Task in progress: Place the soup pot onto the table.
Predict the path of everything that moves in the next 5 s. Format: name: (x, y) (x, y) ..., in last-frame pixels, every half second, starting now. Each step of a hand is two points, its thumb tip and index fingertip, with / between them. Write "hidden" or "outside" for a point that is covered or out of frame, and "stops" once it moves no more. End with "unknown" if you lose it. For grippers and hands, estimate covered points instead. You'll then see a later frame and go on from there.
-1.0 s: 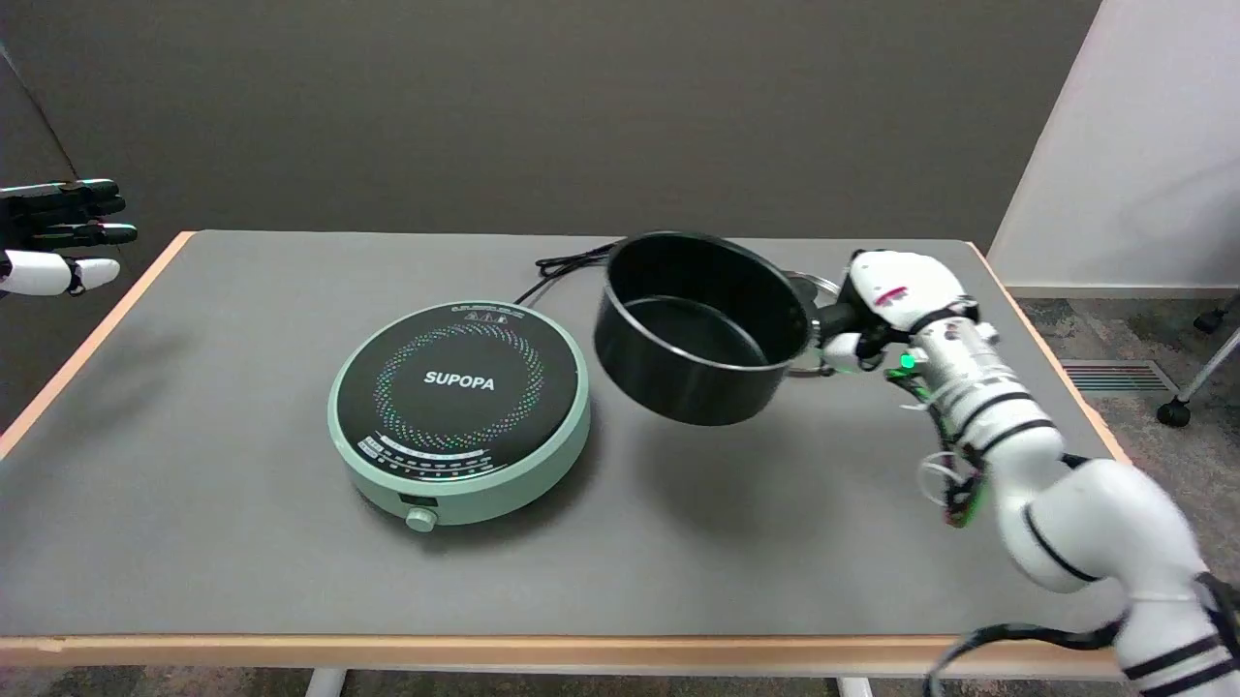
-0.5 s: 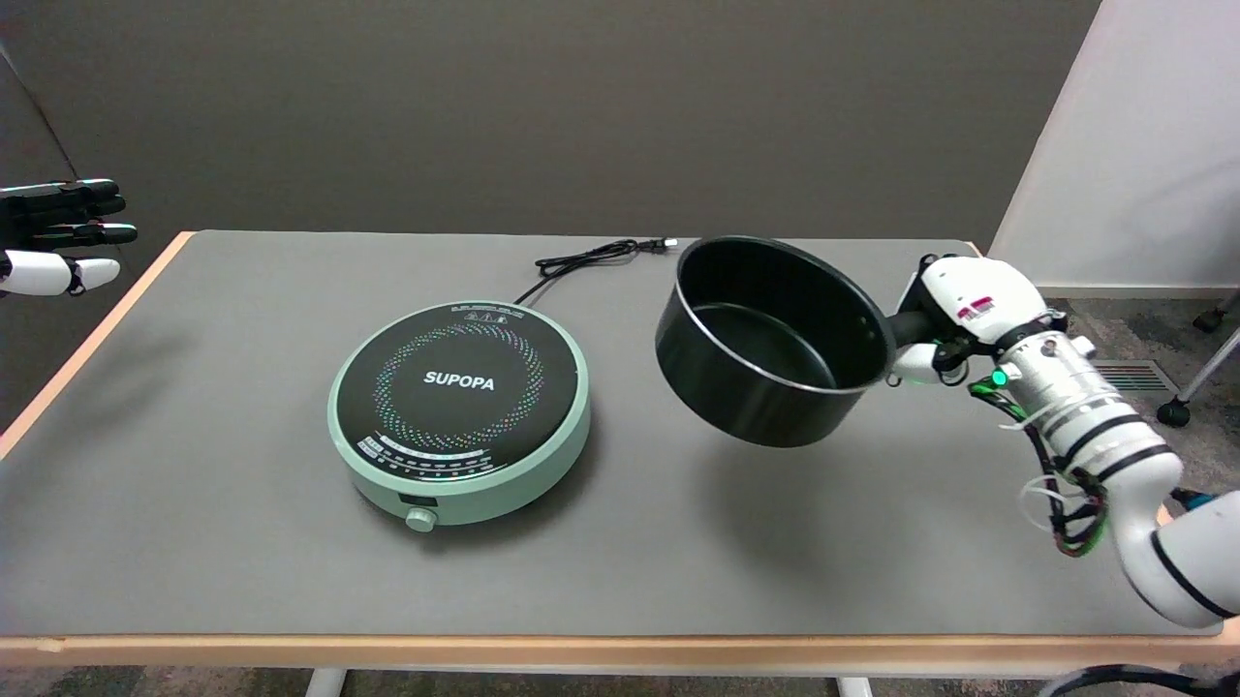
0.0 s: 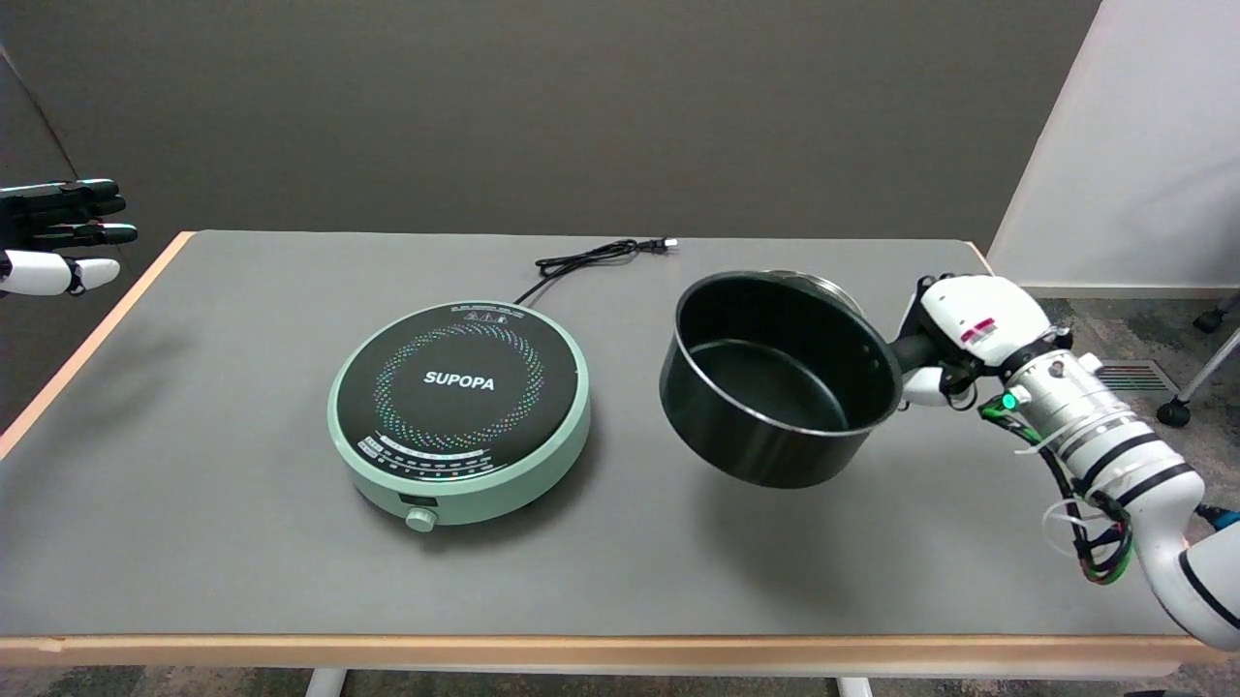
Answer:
black soup pot with handle: (794, 376) (787, 397) (771, 419) (778, 424) (792, 419) (801, 429) (803, 427) (805, 429) (808, 436) (801, 434) (789, 420)
right robot hand: (903, 385)/(914, 360) (885, 409)/(897, 385) (872, 428)/(884, 402) (881, 426)/(894, 401) (894, 419)/(906, 396) (899, 432)/(911, 409) (901, 433)/(911, 410) (903, 433)/(913, 412) (903, 438)/(913, 414) (895, 438)/(906, 414) (889, 433)/(895, 403)

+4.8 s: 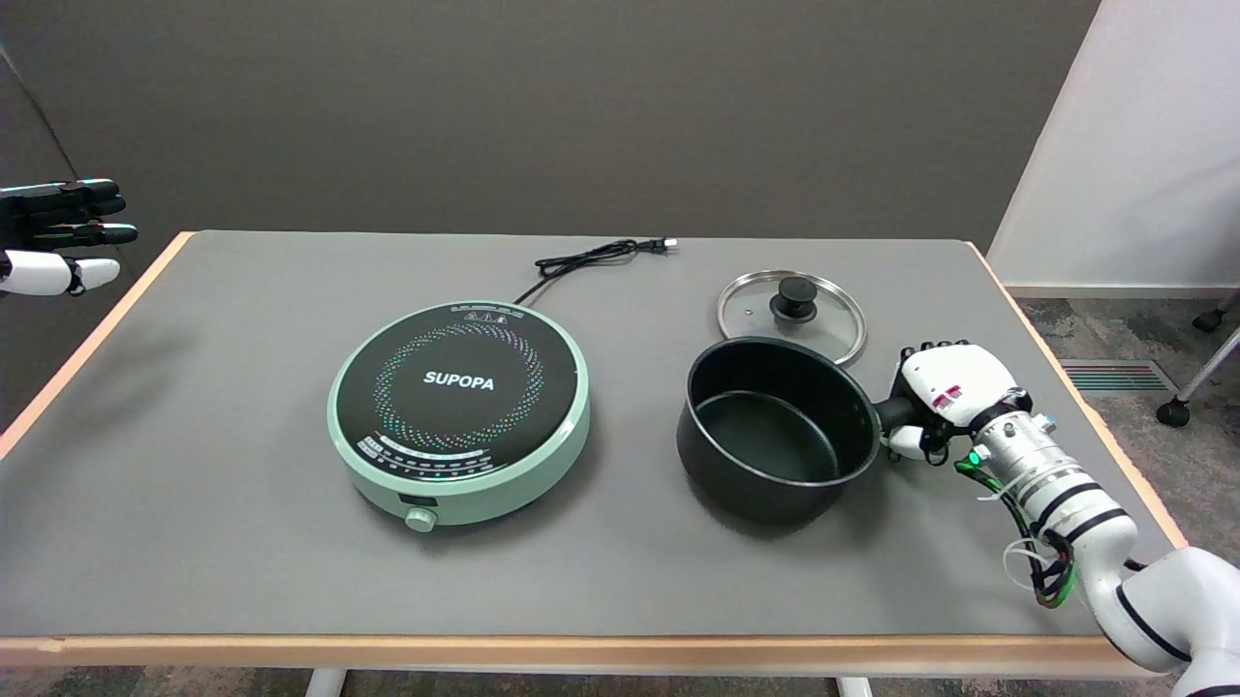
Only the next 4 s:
right robot hand: (889, 438)/(899, 412) (887, 426)/(889, 389) (899, 457)/(882, 370) (922, 488)/(899, 318) (880, 459)/(870, 230) (857, 383)/(885, 167) (834, 308)/(900, 103) (812, 232)/(914, 39) (814, 215)/(905, 64)

